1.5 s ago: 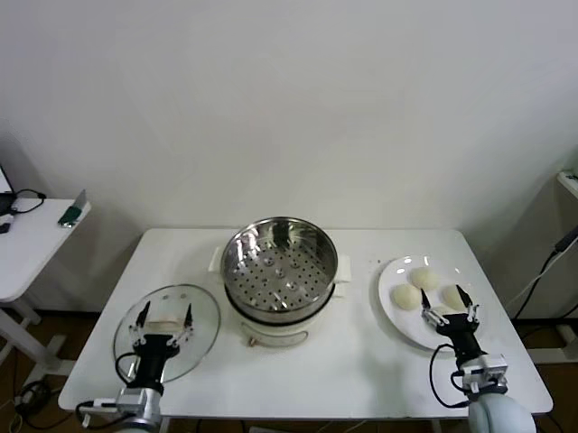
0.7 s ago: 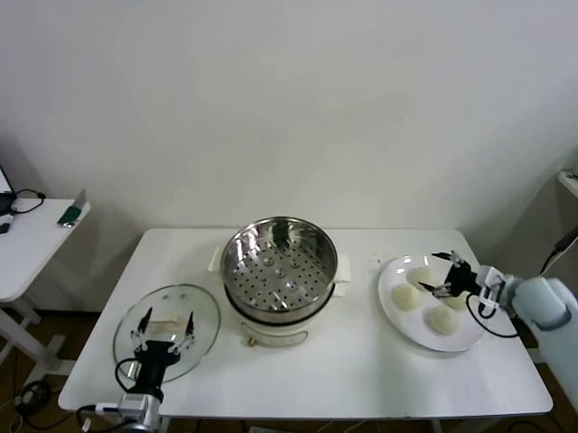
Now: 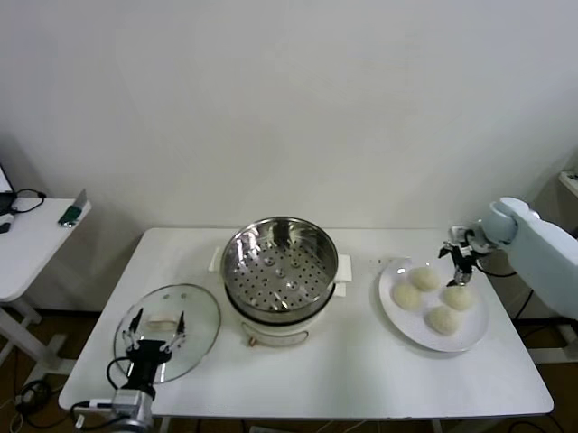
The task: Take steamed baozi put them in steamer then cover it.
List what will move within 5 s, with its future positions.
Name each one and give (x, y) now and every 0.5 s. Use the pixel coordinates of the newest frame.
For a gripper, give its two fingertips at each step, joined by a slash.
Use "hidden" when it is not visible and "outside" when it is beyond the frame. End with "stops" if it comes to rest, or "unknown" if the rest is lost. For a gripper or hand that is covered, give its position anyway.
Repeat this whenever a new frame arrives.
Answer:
white baozi: (424, 279) (424, 279) (424, 279) (419, 267) (408, 239) (359, 210) (303, 213) (281, 242) (282, 251) stops
robot's left gripper: (141, 308)/(180, 311) (135, 309)/(175, 312) (133, 312)/(173, 314) (133, 314)/(172, 316) (128, 319)/(168, 321) (129, 326)/(169, 328) (126, 331)/(166, 332) (120, 332)/(161, 334) (118, 335)/(159, 337) (119, 337)/(159, 339) (123, 335)/(163, 337)
robot's right gripper: (441, 259)/(449, 287) (430, 265)/(438, 291) (427, 268)/(436, 293) (425, 265)/(432, 287) (404, 222)/(416, 243) (331, 190)/(355, 204) (284, 218)/(312, 221) (269, 244)/(297, 244) (268, 246)/(299, 246) (284, 212)/(317, 219) (367, 209)/(388, 234)

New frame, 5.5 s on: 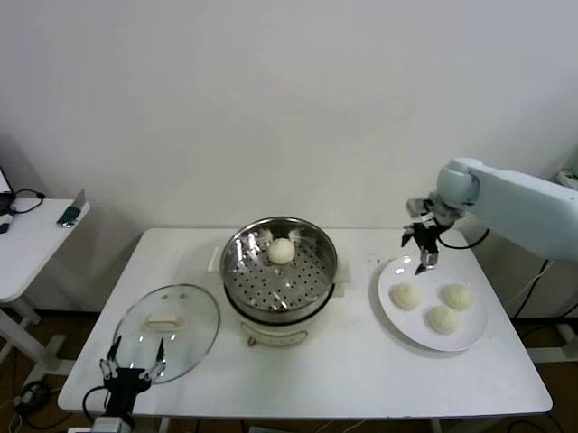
white baozi: (406, 297) (406, 297) (406, 297) (391, 284) (353, 251) (315, 218) (284, 215) (263, 258) (258, 275) stops
robot's left gripper: (120, 336)/(161, 338) (119, 342)/(160, 344) (116, 344)/(157, 346) (115, 345)/(156, 347) (120, 341)/(161, 343) (133, 335)/(173, 339) (142, 336)/(183, 343) (140, 334)/(181, 341) (142, 331)/(181, 339) stops
robot's right gripper: (412, 257)/(424, 285) (413, 279)/(422, 306) (407, 284)/(414, 310) (407, 285)/(413, 306) (395, 230)/(400, 251) (324, 183)/(328, 206) (272, 214)/(277, 238) (263, 254)/(269, 278) (259, 264)/(266, 290) (270, 249)/(278, 278) (353, 238)/(366, 268)

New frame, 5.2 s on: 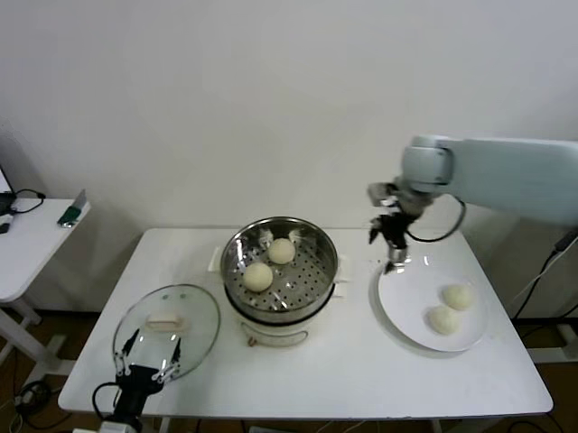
white baozi: (443, 319) (443, 319) (443, 319) (443, 319) (441, 312) (421, 274) (369, 242) (304, 262) (290, 291) stops
robot's left gripper: (138, 329)/(178, 337) (139, 334)/(180, 342) (139, 340)/(180, 347) (138, 342)/(180, 349) (139, 342)/(180, 349) (140, 342)/(182, 349) (139, 344)/(180, 350) (133, 342)/(175, 348) stops
robot's right gripper: (393, 251)/(407, 283) (440, 287)/(454, 319) (446, 301)/(460, 332) (441, 306)/(454, 336) (441, 306)/(452, 330) (412, 255)/(431, 275) (344, 227)/(373, 236) (290, 270)/(320, 268) (279, 295)/(308, 289) (271, 288)/(307, 282) (303, 238)/(337, 250)

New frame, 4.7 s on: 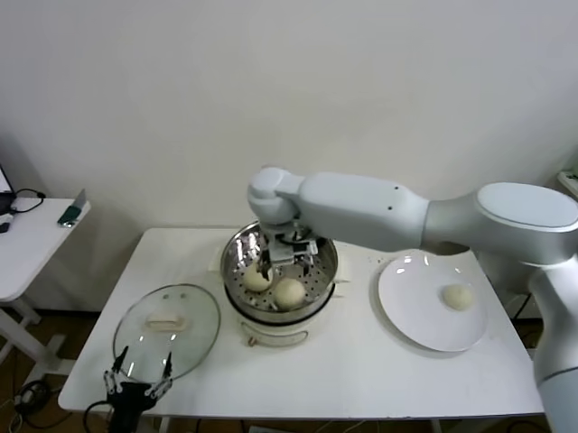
white baozi: (458, 297) (458, 297) (458, 297) (458, 297) (458, 297) (447, 279) (437, 261) (415, 232) (354, 202) (320, 233) (309, 254)
robot's left gripper: (127, 346)/(169, 351) (134, 346)/(175, 352) (138, 339)/(179, 346) (140, 341)/(181, 348) (138, 340)/(179, 347) (141, 338)/(180, 345) (141, 339)/(181, 347) (155, 335)/(194, 343) (173, 332)/(212, 342) (177, 335)/(216, 345) (172, 338)/(210, 348)
robot's right gripper: (275, 273)/(311, 271) (335, 225)/(363, 247) (429, 252)/(442, 282) (468, 274)/(478, 304) (460, 280)/(469, 308) (458, 287)/(466, 312) (455, 282)/(461, 303) (413, 219)/(416, 240) (355, 194)/(357, 217) (322, 226)/(325, 249) (312, 246)/(316, 268)

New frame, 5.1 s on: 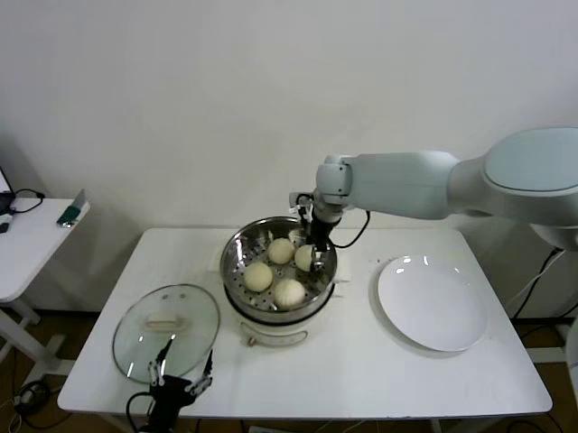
glass lid with white handle: (166, 334) (166, 334) (166, 334) (166, 334) (166, 334) (166, 334) (166, 334) (166, 334) (166, 334) (161, 331) (152, 327)
robot's left gripper: (171, 339)/(210, 349) (168, 337)/(207, 347) (162, 335)/(202, 344) (154, 328)/(195, 335) (141, 314)/(184, 322) (127, 302)/(161, 321) (149, 306)/(163, 330) (152, 304)/(159, 326) (157, 292)/(162, 313) (163, 293)/(166, 306) (159, 297)/(159, 299)
robot's right gripper: (312, 247)/(316, 271) (311, 247)/(316, 276) (306, 215)/(308, 246) (320, 185)/(310, 216) (357, 180)/(335, 205) (405, 202)/(375, 218) (449, 240)/(416, 247) (470, 261)/(435, 265) (470, 274)/(436, 277) stops

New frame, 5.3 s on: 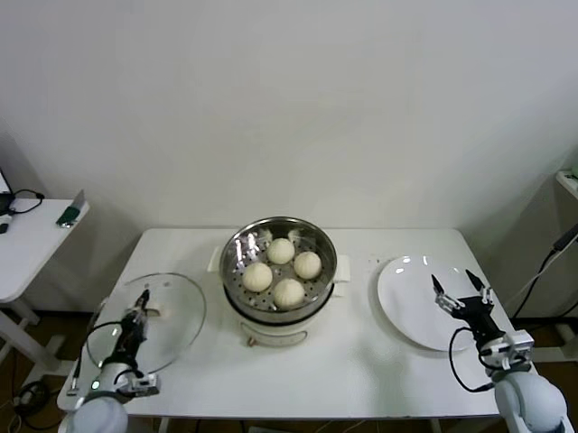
glass lid with white handle: (146, 324) (120, 289) (175, 265) (231, 255) (269, 260) (281, 260) stops
robot's left gripper: (148, 290)/(148, 292) (118, 252)/(119, 255) (156, 208)/(157, 211) (225, 214)/(226, 217) (267, 221)/(268, 223) (278, 223)/(279, 225) (277, 227)/(278, 230) (278, 228)/(278, 232) (268, 225)/(271, 244) (248, 224)/(260, 252) (174, 225)/(208, 245)
robot's right gripper: (469, 271)/(434, 276) (472, 266)/(437, 272) (469, 262)/(435, 268) (466, 270)/(432, 277) (467, 272)/(434, 279) (462, 271)/(429, 278) (457, 272)/(424, 279) (454, 272)/(422, 279) (449, 272)/(417, 278) (446, 270)/(414, 277) (443, 273)/(411, 280)

